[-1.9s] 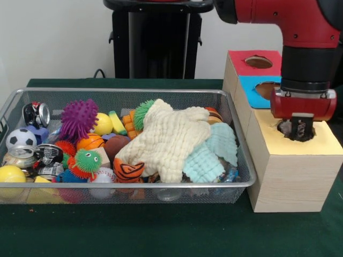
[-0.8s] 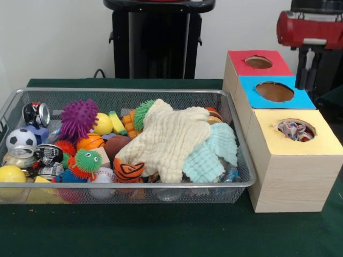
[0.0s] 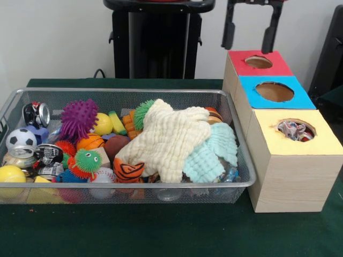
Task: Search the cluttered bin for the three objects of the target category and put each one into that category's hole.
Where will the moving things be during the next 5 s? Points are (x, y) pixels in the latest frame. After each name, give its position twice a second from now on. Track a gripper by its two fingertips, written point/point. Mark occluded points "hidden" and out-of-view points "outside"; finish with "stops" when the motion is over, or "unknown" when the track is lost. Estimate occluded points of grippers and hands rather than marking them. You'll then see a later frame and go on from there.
cream cloth: (165, 140) (165, 140) (165, 140) (165, 140) (165, 140) (165, 140) (164, 140) (162, 140) (159, 140) (158, 140) (156, 134)
light blue cloth: (210, 153) (210, 153) (210, 153) (210, 153) (210, 153) (210, 153) (210, 153) (210, 152) (208, 152) (209, 150) (206, 138)
gripper: (254, 50)/(231, 48) (232, 49)/(204, 45) (228, 67)/(202, 62) (223, 85)/(199, 81) (217, 103)/(194, 99) (216, 122)/(194, 119) (211, 142)/(191, 140) (204, 153)/(186, 151) (193, 155)/(184, 154) (189, 154)/(189, 154) (189, 132)/(189, 132)

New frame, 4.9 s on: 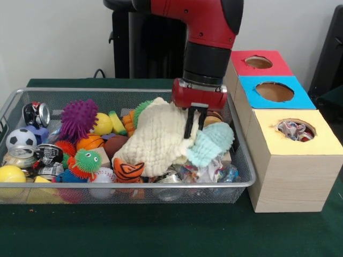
cream cloth: (159, 137) (148, 121) (135, 111) (122, 111) (109, 114) (97, 120) (92, 133) stops
light blue cloth: (210, 143) (188, 120) (162, 113) (143, 118) (127, 121) (112, 125) (111, 134) stops
gripper: (190, 143)/(190, 143) (175, 104)/(175, 104) (136, 90)/(136, 90) (117, 95)/(117, 95) (103, 99)/(103, 99) (82, 101)/(82, 101) (91, 107)/(69, 103) (100, 106)/(78, 102) (141, 92)/(118, 88) (176, 100)/(153, 98) (194, 130)/(172, 130)

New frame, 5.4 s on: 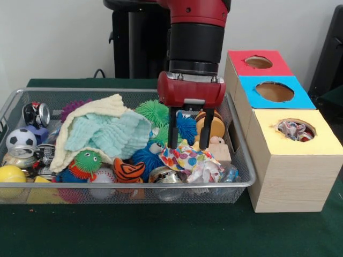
crumpled polka-dot paper: (192, 163) (192, 163) (192, 163) (192, 163) (193, 163) (194, 164) (195, 164) (190, 164) (185, 162) (182, 161) (184, 150)
gripper: (198, 147)/(175, 147) (183, 159)/(161, 158) (170, 168)/(150, 167) (175, 164)/(154, 163) (192, 160)/(170, 159) (201, 162)/(180, 161) (203, 164)/(184, 164) (181, 161)/(163, 159) (175, 160)/(161, 158) (162, 161)/(162, 161) (166, 141)/(166, 141)

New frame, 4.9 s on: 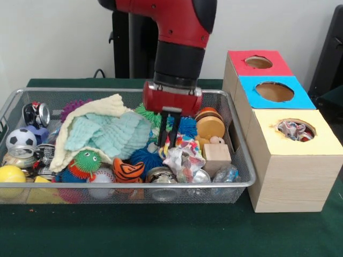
crumpled polka-dot paper: (183, 156) (203, 126) (246, 96) (304, 69) (323, 90) (310, 111) (290, 112) (280, 115) (307, 120) (316, 133) (306, 139)
gripper: (163, 149)/(163, 149) (179, 113)/(179, 113) (229, 69)/(229, 69) (287, 41)/(287, 41) (318, 62)/(318, 62) (305, 91)/(305, 91) (263, 108)/(263, 108) (253, 114)/(253, 114) (292, 109)/(292, 109) (302, 123)/(302, 123) (284, 144)/(284, 144)

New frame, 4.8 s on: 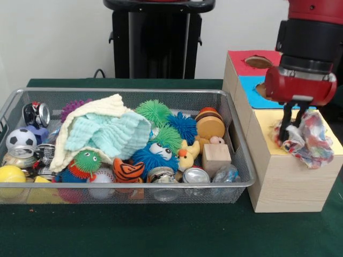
crumpled polka-dot paper: (305, 139) (306, 140) (300, 128) (288, 115) (286, 100) (292, 82) (291, 94) (288, 104) (291, 114) (311, 126) (323, 141)
gripper: (288, 139)/(288, 139) (285, 142)/(285, 142) (280, 126)/(280, 126) (272, 108)/(272, 108) (272, 93)/(272, 93) (280, 68)/(280, 68) (275, 83)/(275, 83) (263, 109)/(263, 109) (267, 111)/(267, 111) (295, 121)/(295, 121) (311, 135)/(311, 135)

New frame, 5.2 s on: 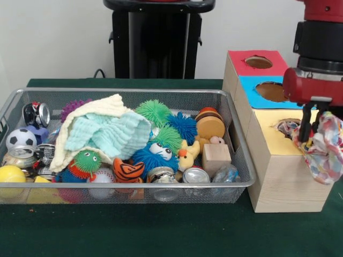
crumpled polka-dot paper: (324, 147) (322, 135) (319, 115) (289, 104) (257, 88) (249, 80) (260, 84) (286, 108) (295, 129) (298, 142) (300, 143)
gripper: (306, 142)/(306, 142) (303, 131)/(303, 131) (304, 95)/(304, 95) (273, 79)/(273, 79) (243, 67)/(243, 67) (237, 54)/(237, 54) (251, 62)/(251, 62) (276, 83)/(276, 83) (285, 111)/(285, 111) (284, 136)/(284, 136) (296, 142)/(296, 142)

